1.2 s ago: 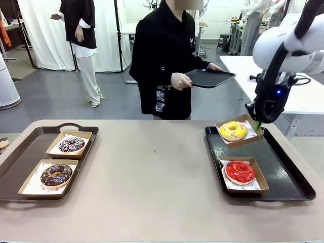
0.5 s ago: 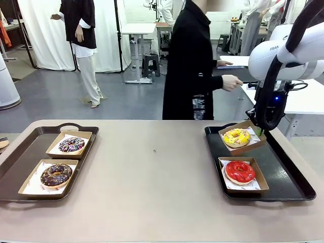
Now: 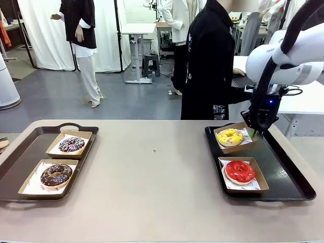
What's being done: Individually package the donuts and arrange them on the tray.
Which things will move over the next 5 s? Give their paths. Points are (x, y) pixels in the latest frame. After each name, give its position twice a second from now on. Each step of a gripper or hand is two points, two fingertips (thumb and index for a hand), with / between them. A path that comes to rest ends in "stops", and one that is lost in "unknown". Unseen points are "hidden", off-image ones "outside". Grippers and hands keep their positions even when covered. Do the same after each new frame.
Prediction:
boxed yellow donut: (235, 137) (230, 139) (230, 143) stops
small empty black tray: (257, 83) (271, 89) (275, 93) stops
human hand on the left: (240, 73)/(246, 74) outside outside outside outside (257, 82)/(262, 79) (257, 82)/(262, 79) (257, 82)/(262, 79) (256, 82)/(261, 81) stops
human hand on the right: (264, 90)/(263, 94) (282, 99)/(279, 104) (286, 102)/(284, 106) (284, 102)/(282, 107) stops
robot's right gripper: (252, 137)/(251, 137) (245, 140)/(245, 140) (255, 141)/(236, 139) (255, 140)/(235, 137) (257, 139)/(235, 135) (284, 128)/(265, 114) outside (319, 139)/(322, 117) (318, 137)/(320, 115) stops

